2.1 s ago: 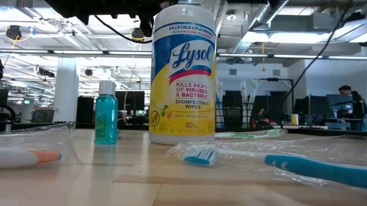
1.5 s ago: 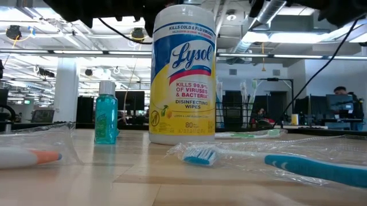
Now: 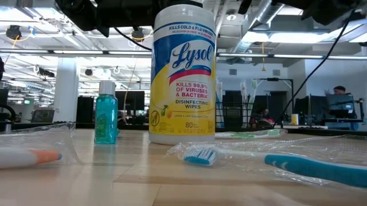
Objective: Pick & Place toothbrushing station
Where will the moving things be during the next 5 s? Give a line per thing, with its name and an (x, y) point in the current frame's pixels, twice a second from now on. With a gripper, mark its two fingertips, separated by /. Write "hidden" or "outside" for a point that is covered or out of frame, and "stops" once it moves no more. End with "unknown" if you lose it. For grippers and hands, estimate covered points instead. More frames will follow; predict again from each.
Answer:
wrapped pink toothbrush: hidden hidden hidden (207, 18) (210, 21) (211, 21) (212, 19) (212, 19) (213, 19) (213, 19) (219, 30)
robot's left gripper: (200, 7)/(200, 6) (200, 8)/(200, 7) (200, 9)/(200, 5) (195, 12)/(195, 11) outside outside outside outside outside outside outside
robot's right gripper: outside outside outside outside outside outside outside outside outside outside (223, 2)/(223, 2)

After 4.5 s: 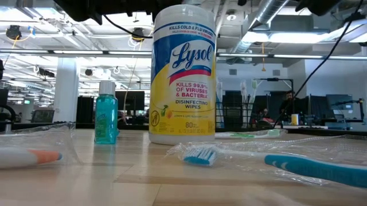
wrapped pink toothbrush: (213, 19) (219, 30) (228, 48) (240, 71) (248, 84) (249, 94) (247, 101) stops
robot's right gripper: outside (223, 2)/(223, 2) (230, 36)/(230, 36) (241, 56)/(241, 56) (249, 65)/(249, 65) (247, 75)/(247, 75) (246, 84)/(246, 84) (248, 89)/(249, 89) (246, 90)/(250, 90) (248, 81)/(256, 82) (250, 67)/(256, 68)

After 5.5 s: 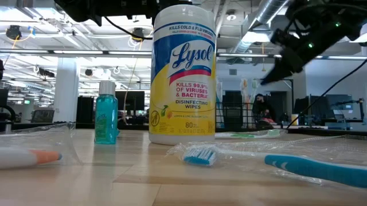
wrapped green toothbrush: (247, 134) (248, 135) (248, 135) (249, 135) (249, 135) (249, 135) (249, 135) (249, 135) (248, 135) (243, 135) (241, 126)
robot's right gripper: (260, 84)/(262, 84) (275, 114)/(275, 112) (288, 139)/(286, 135) (290, 136)/(288, 133) (291, 134)/(288, 132) (288, 128)/(285, 128) (288, 127)/(286, 127) (288, 131)/(287, 131) (290, 144)/(289, 142) (278, 140)/(278, 138) (280, 138)/(280, 138)

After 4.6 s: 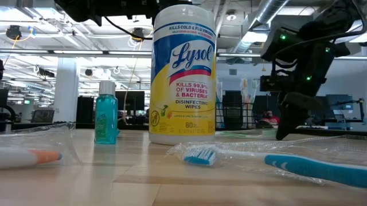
wrapped green toothbrush: (242, 135) (241, 124) (242, 110) (247, 94) (252, 78) (258, 79) (264, 79) (265, 80) (262, 82) (259, 83) (257, 88)
robot's left gripper: (191, 2)/outside (191, 2)/outside (191, 3)/outside (191, 3)/outside (191, 7)/outside (191, 8)/outside (191, 7)/outside (191, 7)/outside (191, 10)/(191, 1) (190, 14)/(191, 6) (190, 15)/(191, 6)
robot's right gripper: (279, 141)/(278, 141) (279, 133)/(279, 133) (270, 98)/(270, 98) (274, 69)/(274, 69) (279, 60)/(279, 60) (284, 56)/(284, 56) (288, 56)/(288, 56) (282, 60)/(282, 60) (273, 57)/(273, 57) (272, 57)/(272, 57) (270, 59)/(270, 59)

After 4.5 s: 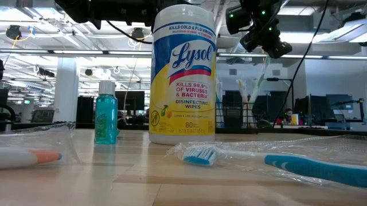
wrapped green toothbrush: (259, 83) (257, 88) (256, 94) (254, 98) (253, 101) stops
robot's left gripper: (190, 14)/(191, 6) (190, 15)/(191, 6) (190, 16)/(191, 8) (190, 16)/(191, 8) (190, 16)/(191, 8) (190, 16)/(191, 8) (190, 21)/(191, 14) (179, 22)/(179, 14) (147, 25)/(142, 16) (126, 43)/(116, 33) (108, 69)/(97, 60)
robot's right gripper: (272, 57)/(272, 57) (270, 59)/(270, 59) (264, 68)/(264, 68) (262, 72)/(262, 72) (258, 76)/(258, 76) (257, 77)/(254, 73) (238, 63)/(238, 60) (230, 61)/(231, 59) (223, 58)/(224, 55) (219, 52)/(220, 50) (220, 31)/(222, 30)

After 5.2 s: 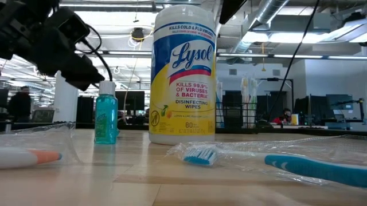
small teal mouthwash bottle: (106, 114) (106, 114) (106, 114) (106, 114) (106, 114) (106, 113) (106, 99) (100, 58) (106, 31) (122, 17) (138, 4)
robot's left gripper: (103, 80)/(93, 71) (96, 94)/(85, 86) (102, 113)/(88, 106) (114, 126)/(101, 122) (116, 126)/(106, 124) (110, 125)/(107, 124) (112, 108)/(109, 106) (104, 69)/(100, 67) (115, 39)/(112, 36) outside outside
robot's right gripper: (221, 25)/(223, 25) (228, 17)/(229, 16) (228, 16)/(229, 16) (227, 16)/(229, 16) (228, 16)/(229, 16) (228, 15)/(229, 15) (226, 15)/(228, 14) outside outside outside outside

